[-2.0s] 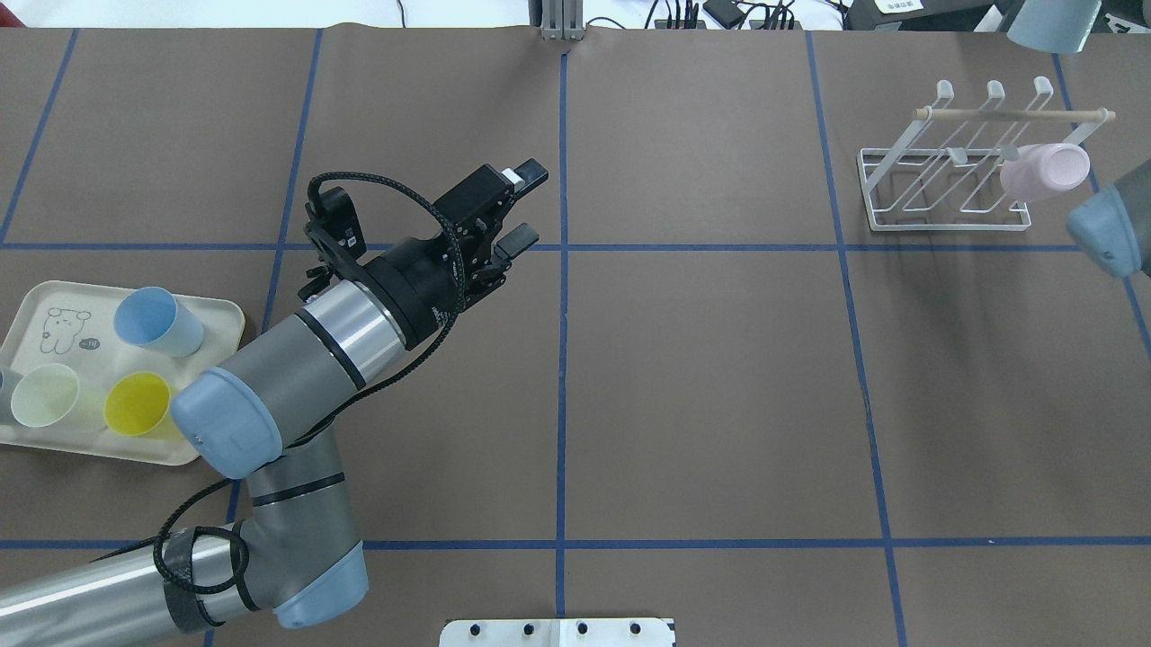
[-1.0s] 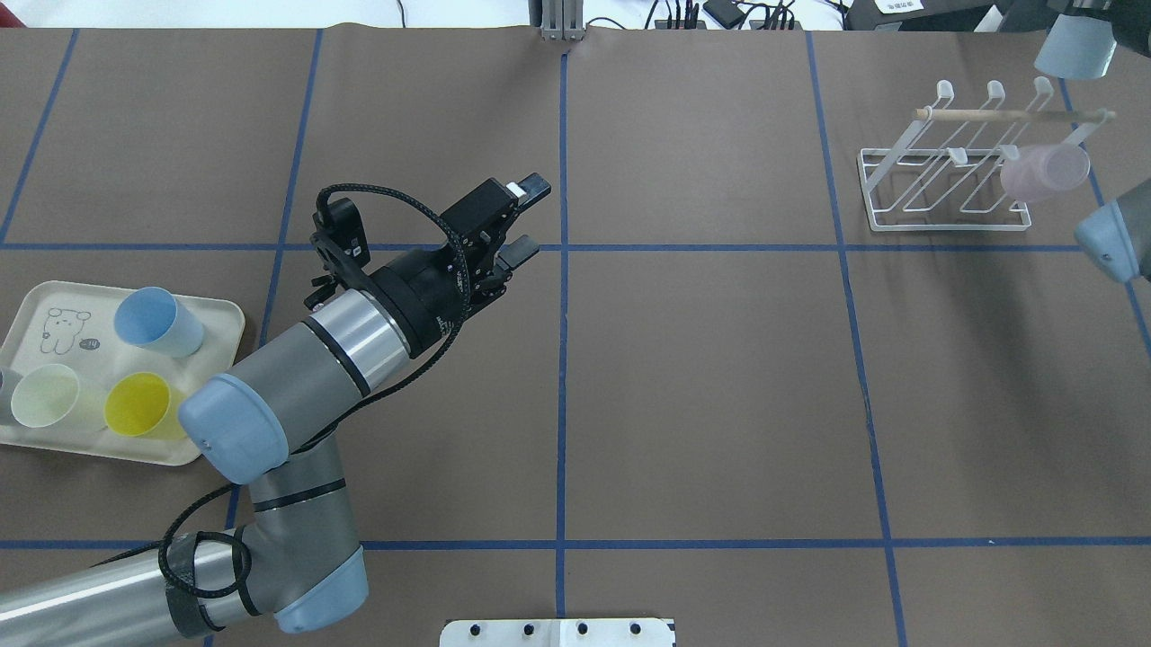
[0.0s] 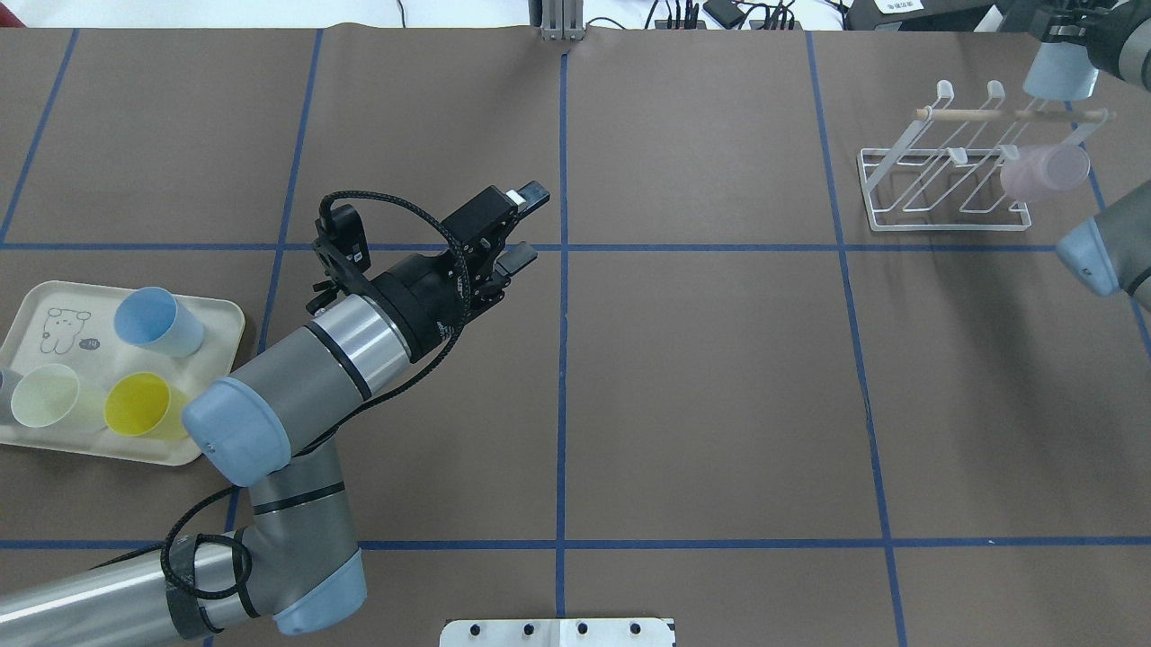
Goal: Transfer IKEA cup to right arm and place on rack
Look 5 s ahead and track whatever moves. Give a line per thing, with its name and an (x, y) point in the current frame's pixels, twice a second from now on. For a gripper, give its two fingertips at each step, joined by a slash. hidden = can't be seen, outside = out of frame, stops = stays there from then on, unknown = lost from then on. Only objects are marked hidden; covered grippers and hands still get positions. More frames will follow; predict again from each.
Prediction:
light blue cup: (1061, 68) (1061, 76) (1056, 83) (1040, 93) (1018, 108) (1018, 108) (1018, 108) (1018, 108) (1018, 108) hidden (1018, 108)
robot's left gripper: (531, 244)/(541, 191) (529, 247)/(540, 195) (528, 248)/(539, 196) (528, 248)/(539, 196) (523, 246)/(534, 194) (440, 246)/(456, 201) (318, 251)/(358, 222) (200, 245)/(260, 243) (130, 246)/(192, 267) (100, 264)/(158, 291) (85, 272)/(139, 300)
robot's right gripper: (1040, 15)/(1089, 17) (1043, 21)/(1092, 22) (1038, 26)/(1087, 26) (1029, 26)/(1100, 27) (1033, 1)/(1104, 4) outside outside (950, 9)/(1002, 42) (839, 56)/(888, 95) (775, 83)/(824, 123) (761, 94)/(811, 132)

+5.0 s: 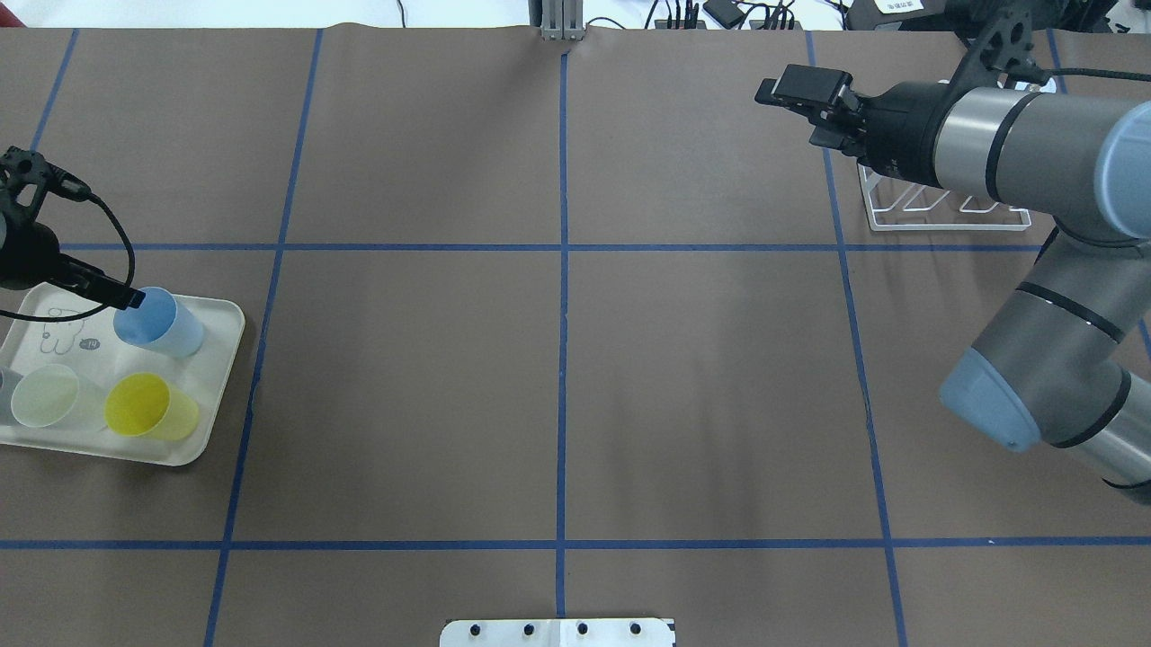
light blue cup: (158, 322) (158, 322) (158, 322) (158, 322) (156, 320) (133, 293) (87, 234) (148, 126) (256, 93) (315, 77) (374, 61)
robot's left gripper: (85, 272)/(139, 300) (87, 274)/(140, 302) (93, 282)/(145, 309) (108, 296)/(143, 313) (124, 304)/(137, 312) (128, 305)/(130, 306) (63, 228)/(64, 229) (108, 124)/(109, 123) (231, 113)/(233, 111) (356, 108)/(356, 106) (393, 77)/(392, 75)
robot's right gripper: (761, 94)/(811, 132) (755, 97)/(806, 135) (755, 97)/(805, 136) (756, 99)/(806, 137) (755, 99)/(806, 137) (755, 99)/(805, 137) (748, 95)/(798, 134) (729, 84)/(780, 125) (694, 52)/(740, 107) (662, 34)/(698, 100) (645, 30)/(666, 106)

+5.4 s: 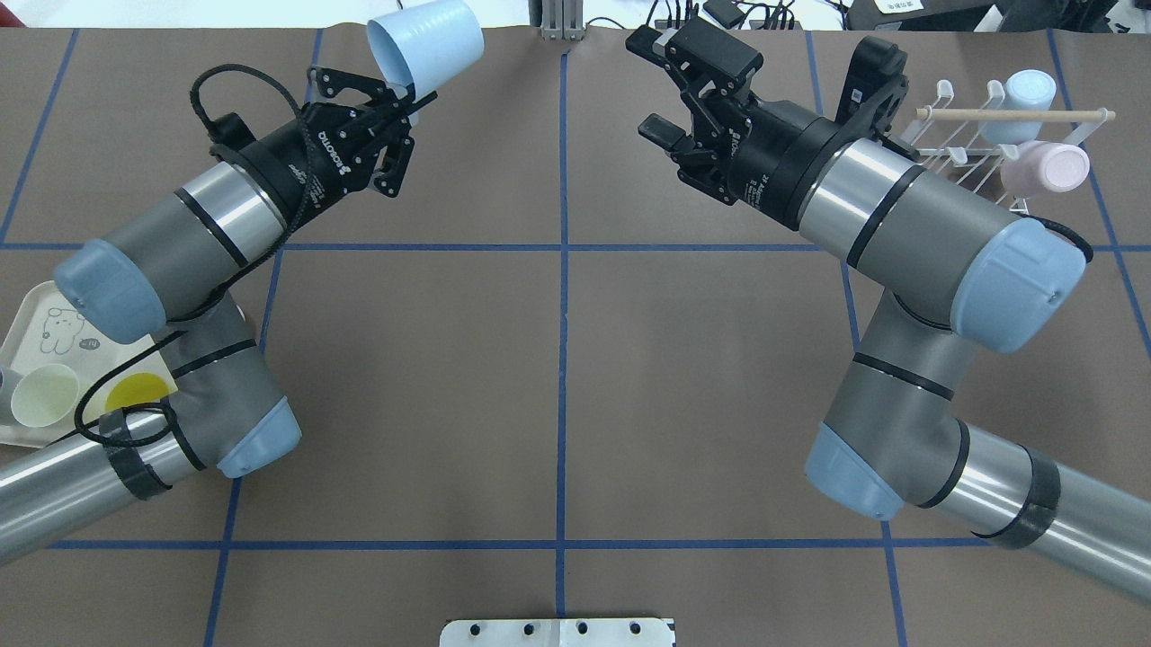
light blue cup: (424, 47) (483, 61) (521, 84) (556, 108) (591, 132) (604, 141) (610, 145) (614, 130) (619, 114) (708, 55) (855, 79)
robot's left gripper: (428, 86)/(427, 83) (487, 102)/(486, 99) (530, 122)/(530, 120) (573, 156)/(572, 153) (595, 175)/(594, 173) (607, 181)/(607, 178) (612, 183)/(611, 181) (615, 196)/(601, 162) (603, 218)/(565, 131) (546, 227)/(513, 146) (496, 240)/(474, 169)
robot's right gripper: (633, 40)/(644, 119) (621, 64)/(633, 140) (618, 70)/(631, 144) (616, 72)/(629, 146) (614, 73)/(628, 147) (612, 78)/(625, 151) (609, 79)/(622, 149) (602, 82)/(612, 136) (622, 49)/(631, 106) outside/(716, 46) (855, 31)/(890, 63)

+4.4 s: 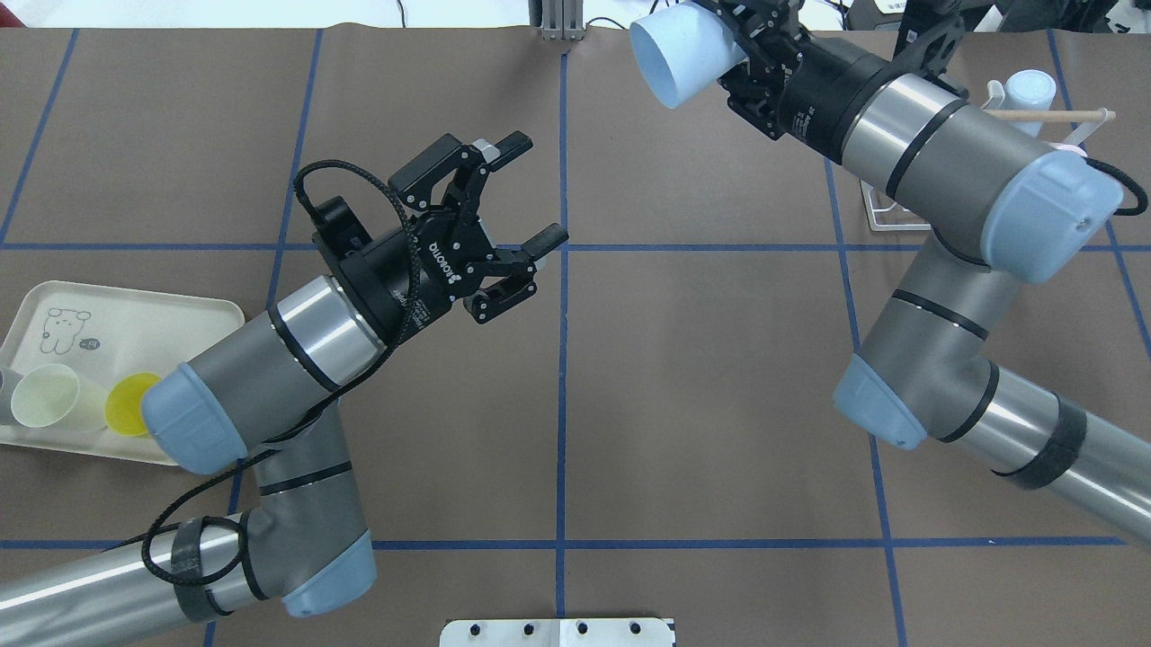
light blue cup: (687, 52) (830, 74) (995, 104) (1016, 111) (1037, 117) (1036, 116) (1027, 111) (1025, 115) (1029, 114) stops
robot's left gripper: (560, 224)/(525, 141) (498, 239)/(474, 166) (492, 243)/(480, 176) (492, 246)/(482, 181) (494, 251)/(484, 186) (495, 255)/(486, 191) stops
robot's right gripper: outside/(699, 49) (828, 26)/(859, 62) (968, 67)/(1020, 80) (1010, 88)/(1068, 96) (1017, 91)/(1076, 96) (1019, 88)/(1078, 93) (1004, 83)/(1062, 88) (1002, 88)/(1060, 93) (1021, 78)/(1079, 84) (1029, 75)/(1089, 81) (1020, 83)/(1080, 88)

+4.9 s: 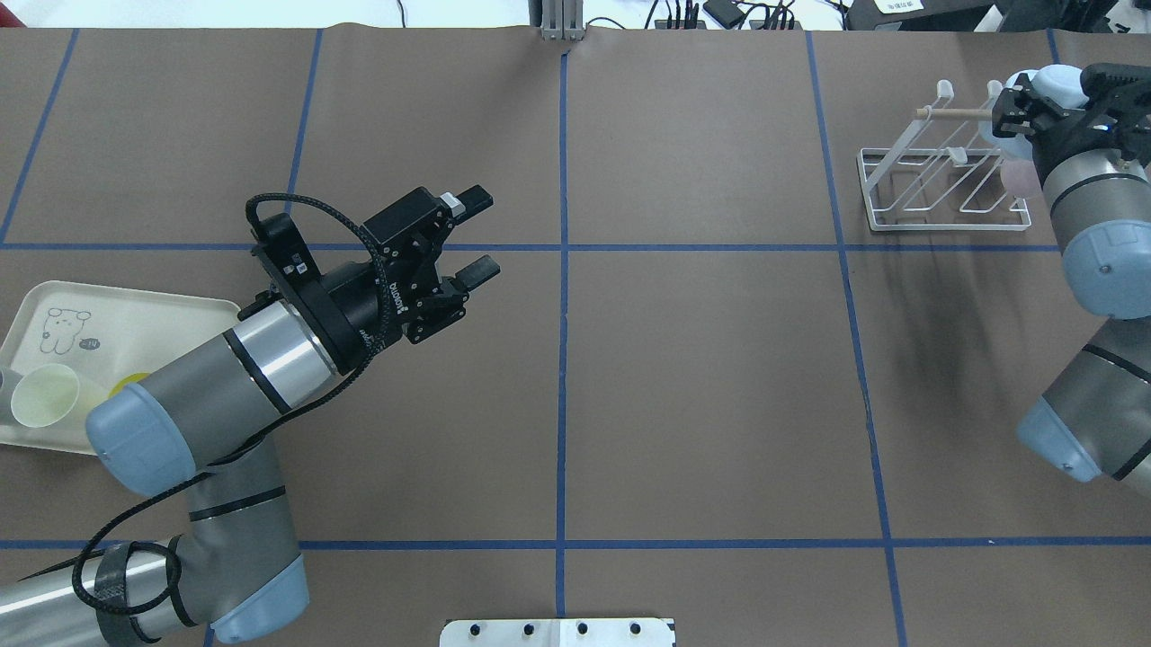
light blue cup: (1038, 111) (1029, 122) (1020, 133) (1012, 142) (1013, 148) (1015, 153) (1008, 163) (995, 178) stops
robot's left gripper: (493, 258)/(486, 196) (493, 259)/(486, 197) (494, 260)/(487, 198) (494, 260)/(487, 198) (494, 260)/(487, 198) (495, 260)/(487, 198) (494, 261)/(487, 199) (483, 265)/(479, 205) (373, 269)/(386, 225) (201, 281)/(229, 259) (46, 289)/(90, 290)
robot's right gripper: (1022, 80)/(1082, 86) (1016, 87)/(1076, 92) (1007, 102)/(1066, 107) (995, 114)/(1053, 118) (996, 118)/(1052, 123) (998, 125)/(1053, 129) (989, 125)/(1064, 130) (984, 117)/(1061, 121) (970, 132)/(1045, 134) (930, 157)/(999, 158) (885, 159)/(950, 168)

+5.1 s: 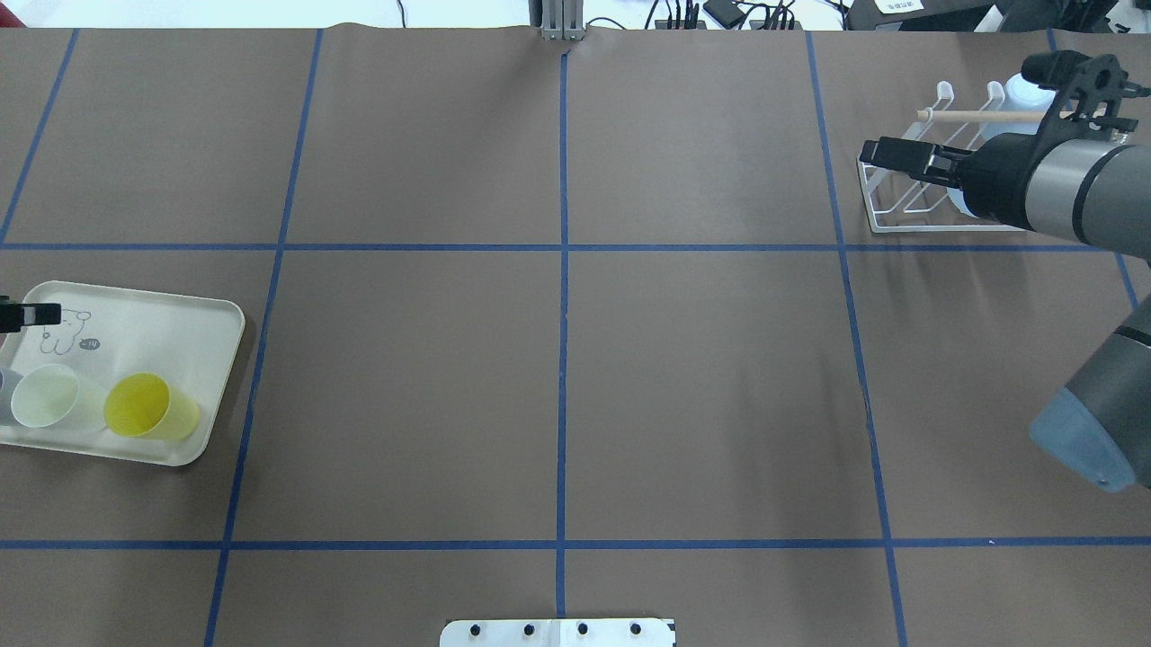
grey cup: (4, 399) (4, 399) (4, 399) (4, 399) (4, 399) (4, 399) (2, 375) (12, 305) (40, 198) (74, 101) (138, 79)
robot's left gripper: (16, 303)/(62, 311) outside outside outside outside outside outside outside outside (40, 113)/(41, 112) (134, 92)/(135, 90)
robot's right gripper: (866, 153)/(927, 167) (789, 125)/(839, 163) (756, 131)/(804, 174) (751, 134)/(799, 177) (752, 134)/(800, 177) (751, 134)/(799, 177) (751, 133)/(799, 176) (747, 133)/(795, 176) (730, 131)/(770, 181) (656, 123)/(687, 183) (576, 129)/(604, 196)

